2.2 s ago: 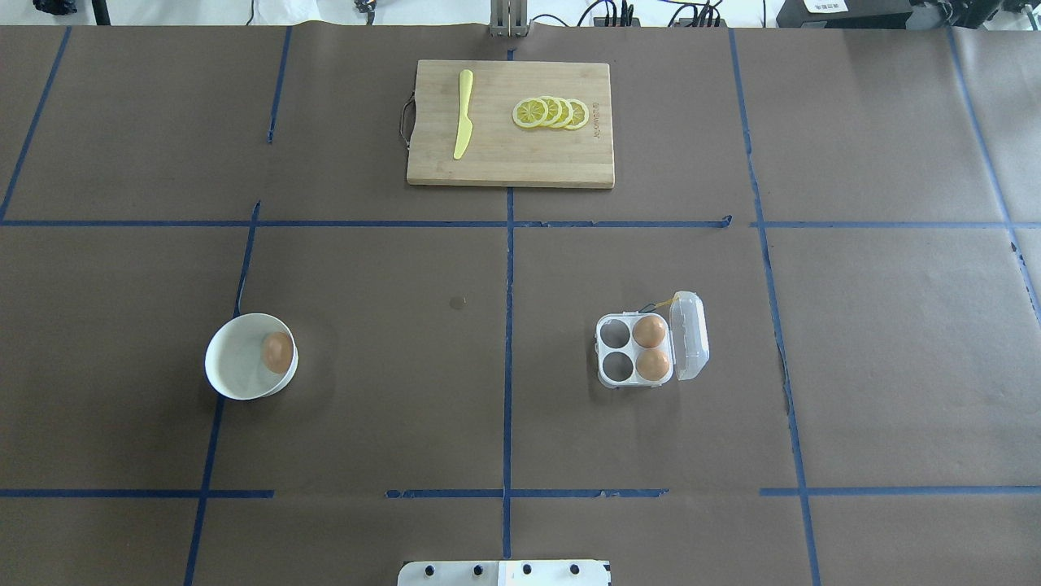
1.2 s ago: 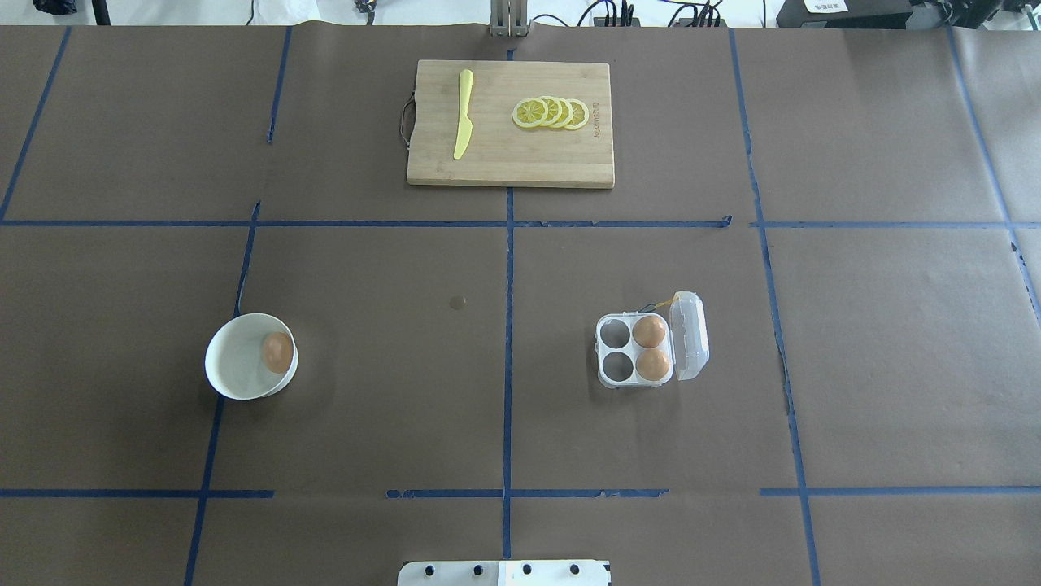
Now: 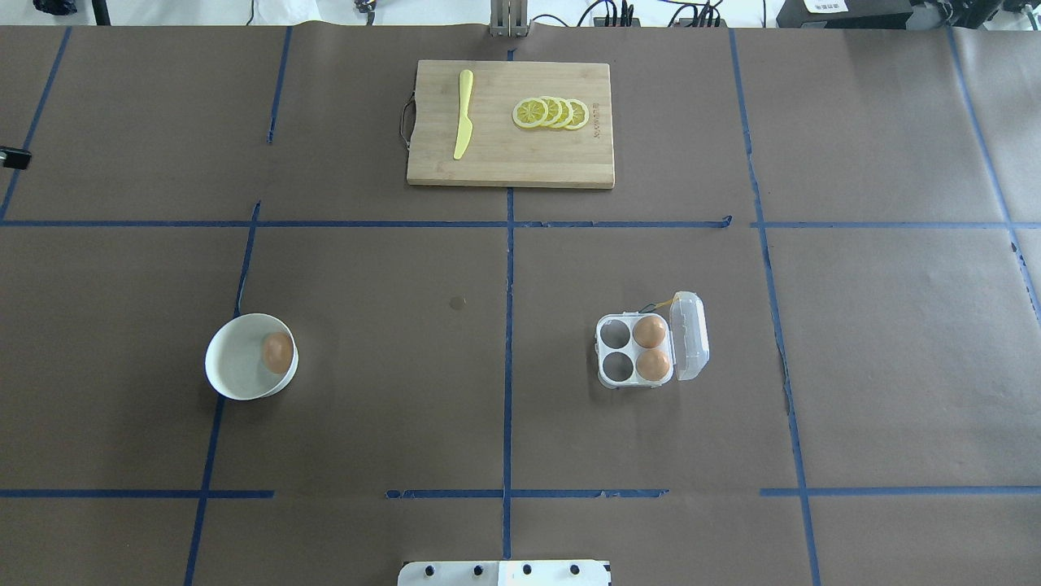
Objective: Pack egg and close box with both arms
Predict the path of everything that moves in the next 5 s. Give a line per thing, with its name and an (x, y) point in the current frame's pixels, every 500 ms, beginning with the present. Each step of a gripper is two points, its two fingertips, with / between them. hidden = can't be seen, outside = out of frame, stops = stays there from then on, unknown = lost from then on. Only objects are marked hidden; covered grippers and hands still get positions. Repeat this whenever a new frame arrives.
brown egg: (276, 350) (276, 350) (276, 350) (276, 350) (276, 350) (276, 350) (276, 350) (275, 348) (274, 345) (285, 326) (381, 290)
robot's left gripper: outside/(26, 158) (124, 222)/(168, 243) (210, 310)/(250, 309) (217, 334)/(258, 333) (240, 336)/(280, 336) (244, 345)/(284, 345) (248, 350)/(287, 350) (252, 351)/(288, 352) (257, 347)/(286, 348) (260, 335)/(289, 335) (367, 278)/(396, 279)

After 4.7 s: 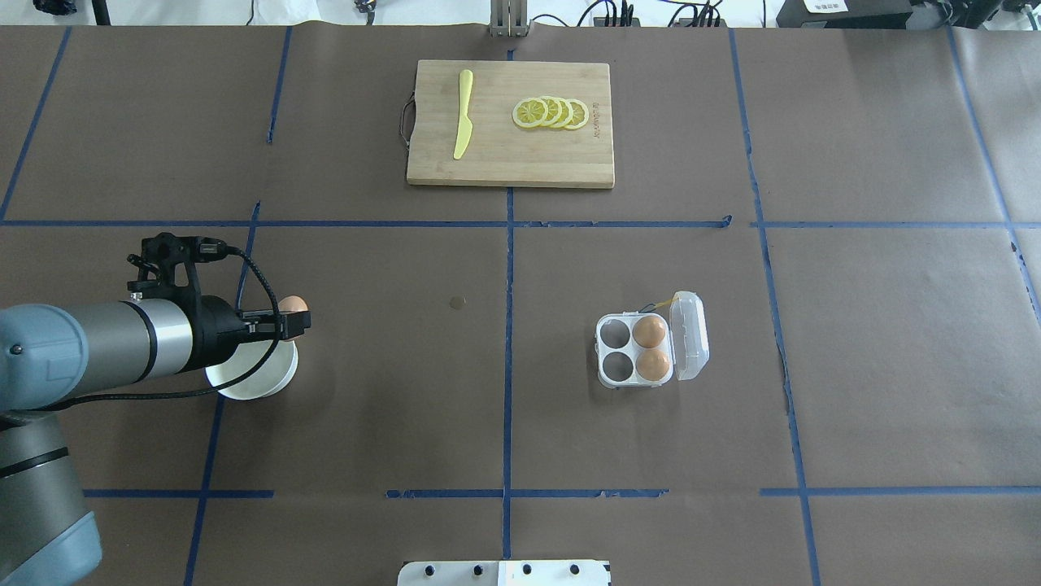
brown egg: (293, 313) (435, 276) (552, 283) (602, 299) (609, 318) (615, 337) (621, 357) stops
robot's left gripper: (282, 317)/(311, 317) (421, 275)/(450, 281) (540, 277)/(563, 297) (593, 289)/(612, 316) (610, 313)/(627, 341) (618, 328)/(635, 358) (616, 325)/(638, 366) (612, 317)/(643, 374) (598, 272)/(631, 328) (437, 182)/(473, 232) (128, 32)/(172, 91)

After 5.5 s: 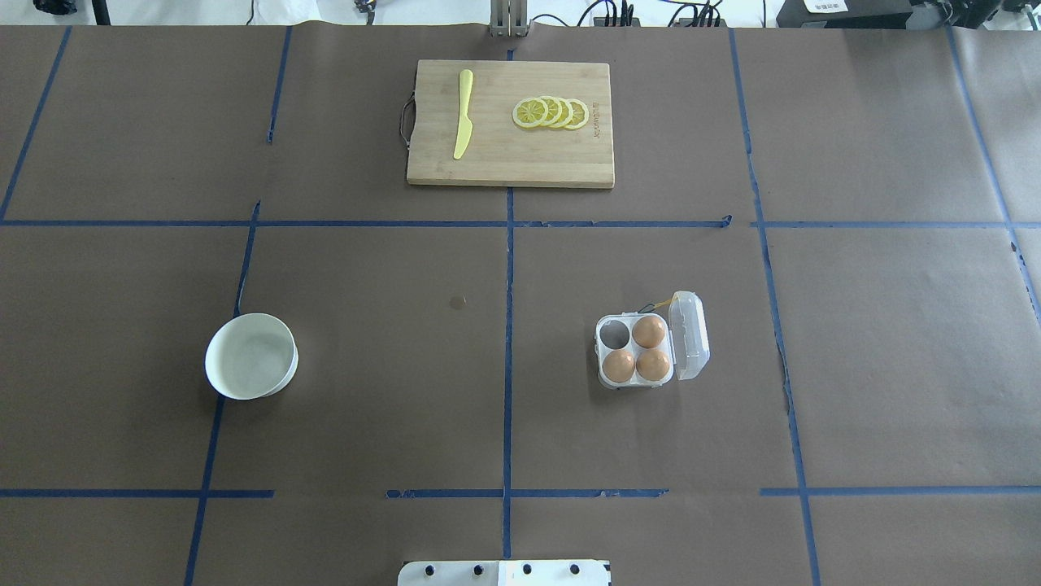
robot's right gripper: outside (1027, 224)/outside (907, 256)/(963, 253) (790, 311)/(838, 311) (701, 334)/(702, 334) (685, 328)/(685, 328) (765, 303)/(765, 303) (896, 277)/(920, 273) outside outside outside

